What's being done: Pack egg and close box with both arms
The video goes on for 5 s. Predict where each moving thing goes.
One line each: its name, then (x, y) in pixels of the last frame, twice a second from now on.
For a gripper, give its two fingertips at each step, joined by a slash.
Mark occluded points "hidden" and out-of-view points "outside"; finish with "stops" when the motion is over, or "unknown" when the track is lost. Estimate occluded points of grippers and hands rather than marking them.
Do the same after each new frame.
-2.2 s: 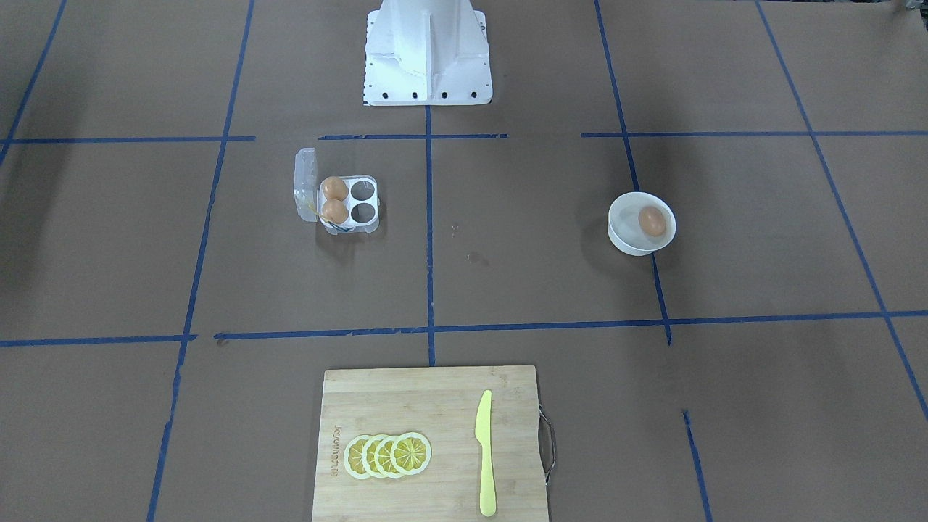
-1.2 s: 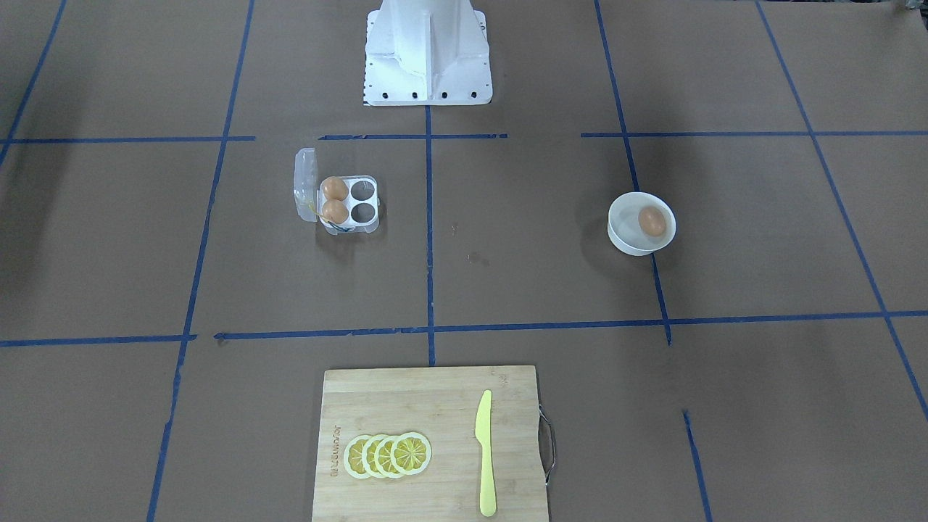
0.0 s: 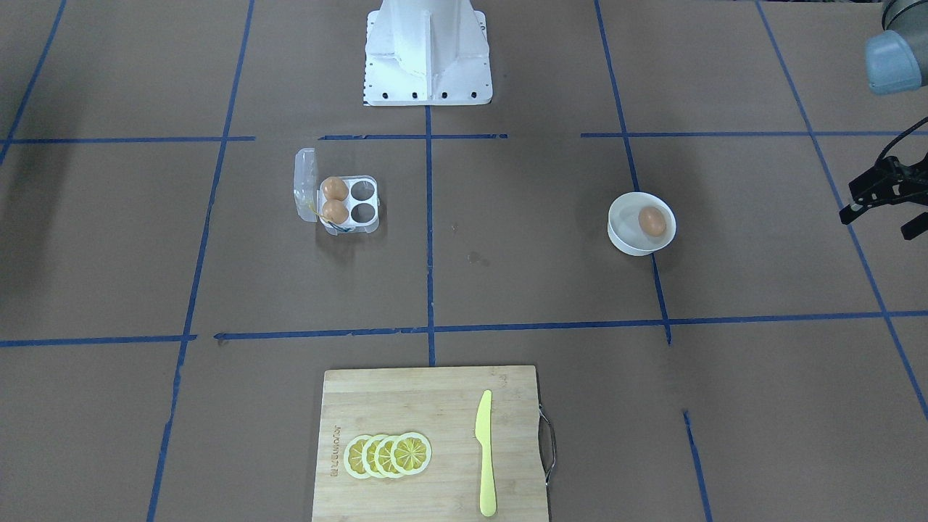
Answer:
robot's left gripper: (904, 235)/(846, 220) (889, 276)/(820, 253) (801, 263)/(745, 238) (713, 246)/(666, 235) (689, 216)/(654, 216) (679, 218)/(646, 220) (674, 218)/(641, 220) (667, 219)/(634, 220) (664, 218)/(631, 220) (661, 218)/(629, 219) (648, 224)/(615, 225)

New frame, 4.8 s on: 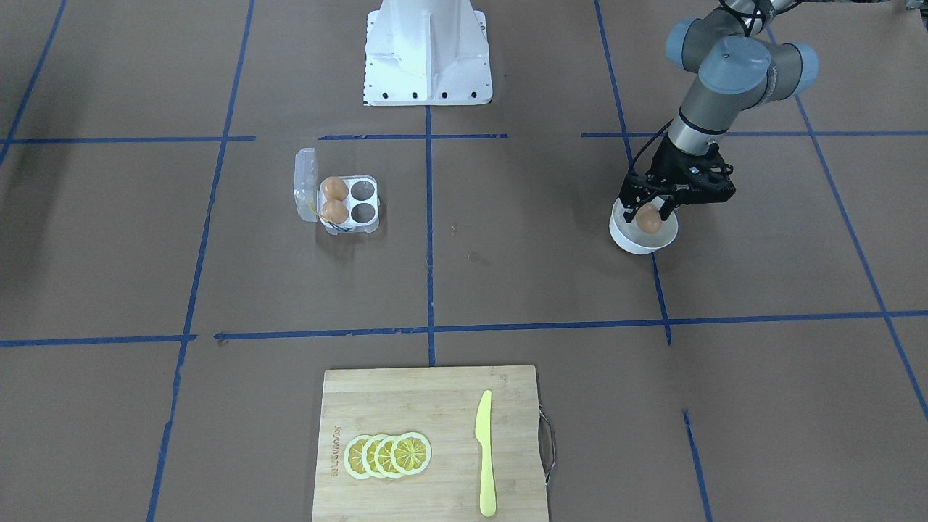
brown egg: (648, 219) (640, 218) (633, 218) (625, 218) (625, 218) (627, 218) (629, 218) (631, 217) (632, 217) (623, 216) (576, 216)
robot's left gripper: (656, 221)/(623, 222) (642, 225)/(610, 227) (642, 225)/(609, 226) (643, 227)/(610, 228) (642, 227)/(609, 226) (642, 227)/(609, 224) (638, 228)/(613, 226) (639, 228)/(614, 226) (639, 228)/(616, 227) (644, 229)/(620, 227) (630, 234)/(604, 229)

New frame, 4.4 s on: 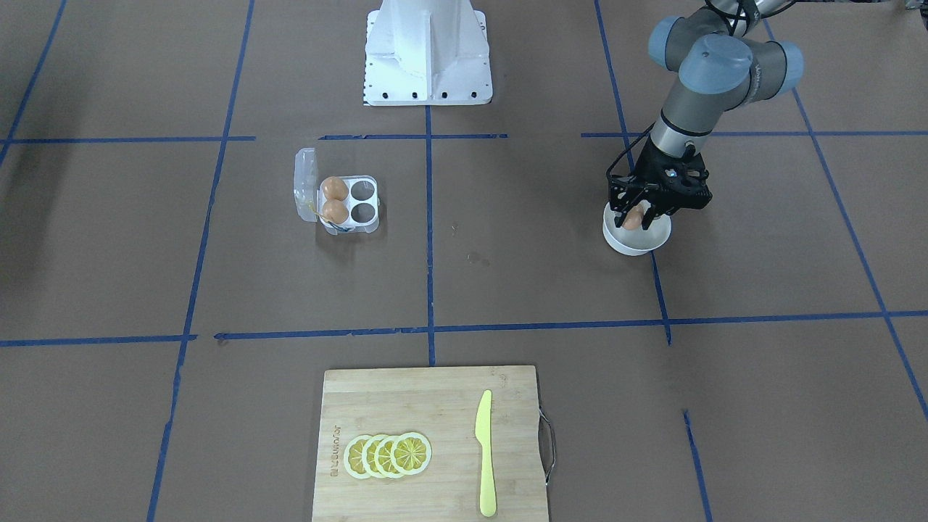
brown egg: (634, 216) (586, 216) (539, 216) (486, 207) (420, 172) (386, 169) (368, 173) (361, 180) (356, 180) (352, 177) (349, 176)
robot's left gripper: (641, 228)/(618, 226) (640, 232)/(615, 228) (581, 239)/(554, 231) (494, 229)/(469, 210) (427, 191)/(408, 167) (376, 178)/(358, 155) (374, 188)/(358, 167) (364, 192)/(349, 174) (355, 190)/(341, 171) stops

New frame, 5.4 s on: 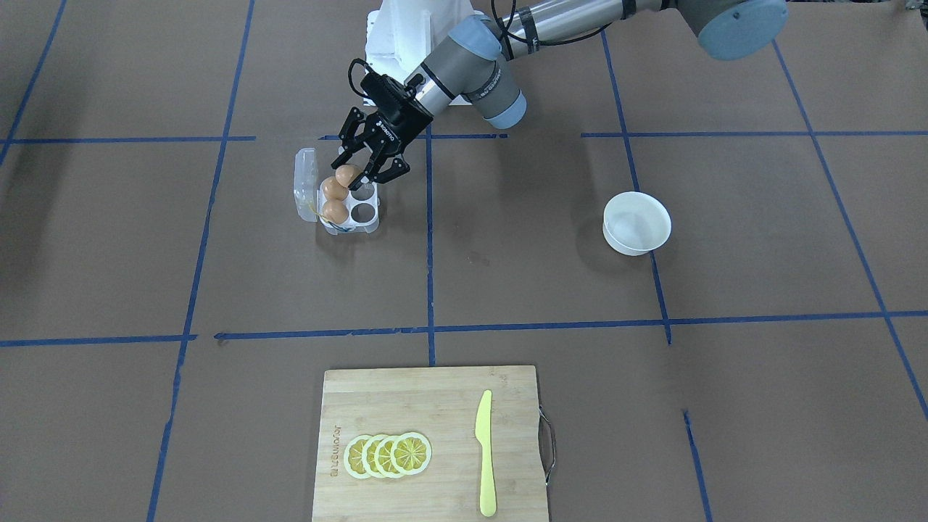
brown egg: (347, 175) (352, 179) (357, 183) stops
robot's left gripper: (349, 187)/(335, 169) (349, 187)/(333, 166) (349, 185)/(329, 158) (352, 186)/(326, 152) (431, 213)/(390, 176) (583, 254)/(525, 235) (764, 277)/(702, 271) outside/(873, 238) outside outside outside
robot's right gripper: outside outside outside outside outside outside outside outside (50, 185)/outside (187, 176)/(138, 185) (304, 165)/(259, 174)

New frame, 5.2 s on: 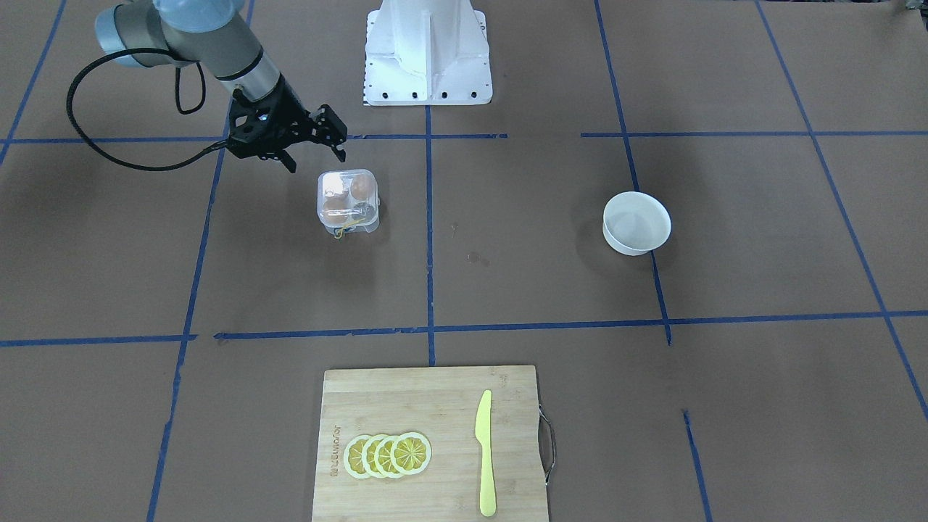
robot's right gripper: (341, 159)/(296, 168) (368, 159)/(319, 164) (303, 181)/(247, 187) (143, 212)/(69, 221) outside outside outside outside stops

